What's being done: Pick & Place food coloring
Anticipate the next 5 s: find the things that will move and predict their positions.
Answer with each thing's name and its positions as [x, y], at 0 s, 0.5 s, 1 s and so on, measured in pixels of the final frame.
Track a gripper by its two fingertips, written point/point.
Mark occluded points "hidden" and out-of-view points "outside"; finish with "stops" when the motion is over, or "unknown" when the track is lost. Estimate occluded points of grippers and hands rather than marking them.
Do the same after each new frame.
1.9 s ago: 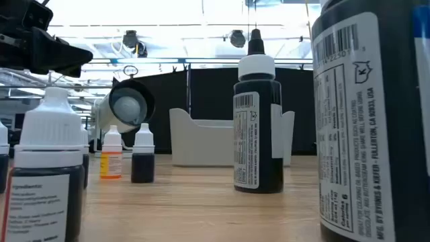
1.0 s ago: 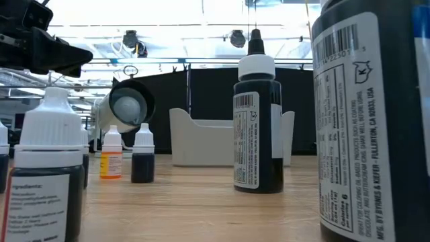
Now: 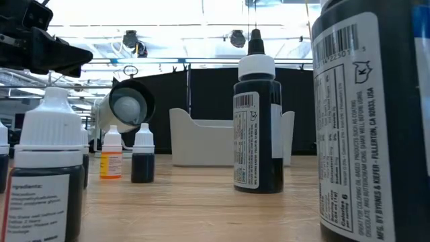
robot's left gripper: [93, 56]/[91, 55] [93, 56]/[91, 55] [93, 56]/[91, 55] [93, 56]/[91, 55] [93, 56]/[91, 55] [93, 56]/[91, 55] [95, 52]/[92, 50] [102, 47]/[100, 45] [104, 50]/[103, 49] [95, 1]/outside [112, 6]/[110, 3]
robot's right gripper: [344, 46]/[344, 46] [344, 46]/[344, 46] [344, 46]/[344, 46] [344, 46]/[344, 46] [344, 46]/[344, 46] [344, 46]/[344, 46] [344, 43]/[344, 43] [344, 32]/[344, 32] [339, 45]/[339, 45] [322, 10]/[322, 10] outside

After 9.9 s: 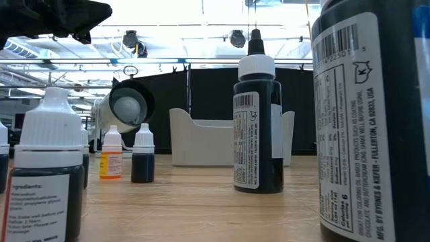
purple food coloring bottle: hidden hidden hidden hidden [285, 7] [265, 16] [222, 26] [190, 47] [184, 68] [184, 75] [190, 85]
robot's right gripper: outside outside outside outside outside outside/[265, 5] [219, 8]/[220, 16] [189, 31]/[192, 37] [182, 58]/[185, 61] [184, 61]/[186, 65] [190, 73]/[191, 76]

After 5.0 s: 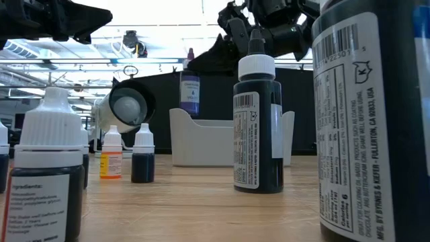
purple food coloring bottle: [190, 85] [198, 95] [195, 99] [192, 109] [191, 116] [191, 122] [190, 128] stops
robot's right gripper: [190, 73]/[191, 76] [197, 81]/[199, 84] [195, 86]/[198, 89] [191, 96]/[194, 99] [187, 115]/[191, 117] [188, 119]/[192, 120] [188, 119]/[192, 120] [189, 122]/[193, 123] [190, 122]/[194, 123] [186, 116]/[192, 118] [179, 103]/[187, 106]

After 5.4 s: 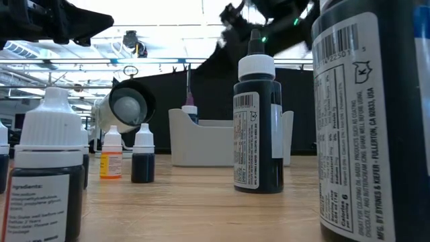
purple food coloring bottle: [189, 128] [189, 128] [189, 128] [189, 127] [184, 127] [178, 127] stops
white plastic bin: [230, 140] [230, 140] [230, 140] [231, 140] [228, 140] [221, 138] stops
robot's left gripper: [114, 19]/[113, 17] [115, 19]/[113, 17] [115, 19]/[113, 17] [115, 18]/[113, 17] [115, 19]/[113, 18] [115, 19]/[113, 18] [114, 24]/[113, 23] [114, 29]/[112, 27] [142, 67]/[142, 67] [168, 110]/[168, 110] [167, 127]/[167, 127]
robot's right gripper: [199, 76]/[206, 77] [254, 95]/[255, 95] [260, 111]/[260, 111] [255, 126]/[255, 126] [257, 130]/[257, 130] [256, 130]/[256, 130] [253, 125]/[253, 125] [253, 94]/[253, 94] [265, 107]/[265, 107] [271, 119]/[271, 119] [273, 121]/[273, 121]

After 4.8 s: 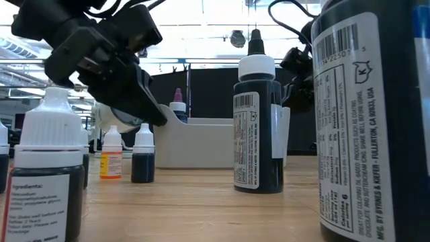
robot's left gripper: [167, 124]/[167, 124] [170, 129]/[169, 129] [165, 108]/[164, 108] outside [102, 3]/[102, 3] [98, 7]/[98, 7] [110, 7]/[109, 6] [116, 22]/[115, 21] [116, 22]/[115, 21] [162, 21]/[162, 21] [212, 1]/outside
robot's right gripper: [273, 122]/[273, 122] [273, 121]/[273, 121] [273, 122]/[273, 122] [278, 127]/[278, 127] [279, 121]/[279, 121] [293, 75]/[293, 75] [299, 87]/[299, 87] [298, 80]/[298, 80] [298, 80]/[298, 80] [296, 74]/[296, 74] [295, 66]/[295, 66]

